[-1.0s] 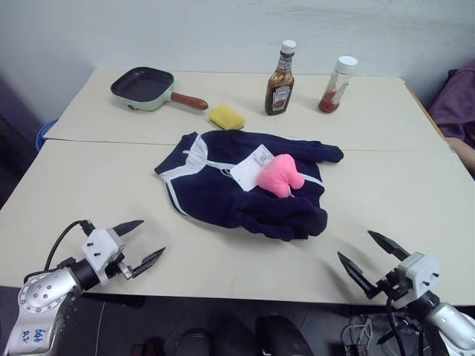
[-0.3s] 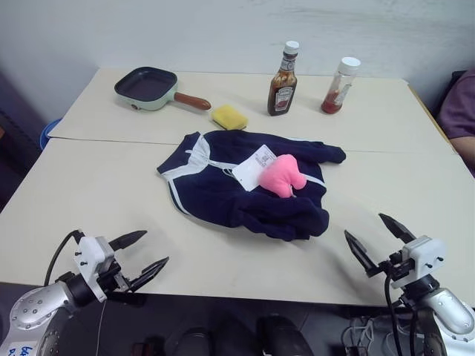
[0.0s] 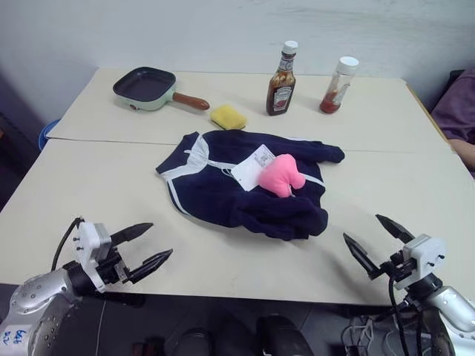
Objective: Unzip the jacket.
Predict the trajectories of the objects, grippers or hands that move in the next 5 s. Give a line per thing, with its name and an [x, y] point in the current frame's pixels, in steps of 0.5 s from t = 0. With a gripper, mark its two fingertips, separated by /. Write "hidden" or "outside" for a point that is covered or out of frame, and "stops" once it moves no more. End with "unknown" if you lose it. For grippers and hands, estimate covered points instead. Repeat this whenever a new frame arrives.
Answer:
pink plush toy: [281, 175] [281, 175] [282, 159] [403, 185] [406, 218] [423, 223] stops
navy jacket with white trim: [249, 183] [249, 183] [249, 183] [249, 183] [249, 183] [249, 187] [252, 208] [259, 230] [268, 240] [276, 251] [276, 251]
white paper zipper tags: [254, 167] [254, 167] [254, 167] [254, 167] [254, 167] [254, 171] [257, 193] [264, 215] [273, 224] [281, 233] [275, 235]
left gripper: [154, 224]/[173, 249] [185, 199]/[200, 228] [189, 201]/[204, 229] [192, 195]/[206, 227] [189, 188]/[201, 220] [203, 205]/[209, 233] [191, 246]/[192, 257] [192, 254]/[192, 268] [200, 230]/[202, 256] [209, 207]/[211, 243] [218, 208]/[220, 243]
right gripper: [376, 214]/[343, 233] [306, 162]/[286, 178] [291, 152]/[285, 159] [399, 172]/[390, 186] [357, 185]/[345, 217] [303, 212]/[296, 244] [304, 263]/[302, 276] [311, 268]/[306, 280] [314, 230]/[305, 247] [317, 191]/[303, 213] [290, 210]/[280, 225]

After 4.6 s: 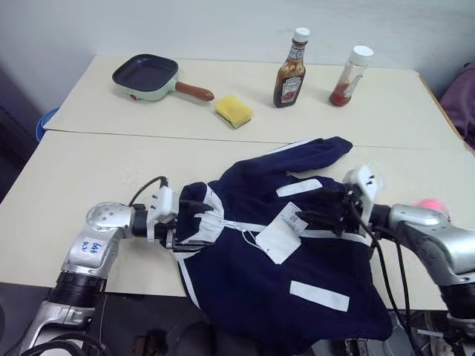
white paper zipper tags: [281, 233] [273, 236] [264, 239] [287, 233] [378, 215] [425, 210] [441, 213] [451, 221] [433, 226] [414, 232] [404, 234]
left gripper: [215, 208]/[215, 244] [219, 208]/[221, 243] [224, 208]/[228, 241] [225, 207]/[230, 240] [223, 209]/[228, 240] [222, 211]/[227, 242] [221, 213]/[226, 244] [217, 215]/[223, 245] [202, 220]/[206, 253] [186, 226]/[190, 261] [168, 240]/[174, 278]
right gripper: [310, 193]/[295, 214] [286, 215]/[276, 227] [262, 237]/[258, 241] [281, 236]/[279, 239] [370, 217]/[368, 220] [417, 212]/[416, 215] [434, 219]/[433, 222] [447, 232]/[445, 235] [420, 226]/[416, 244] [394, 219]/[387, 253] [358, 228]/[352, 274]

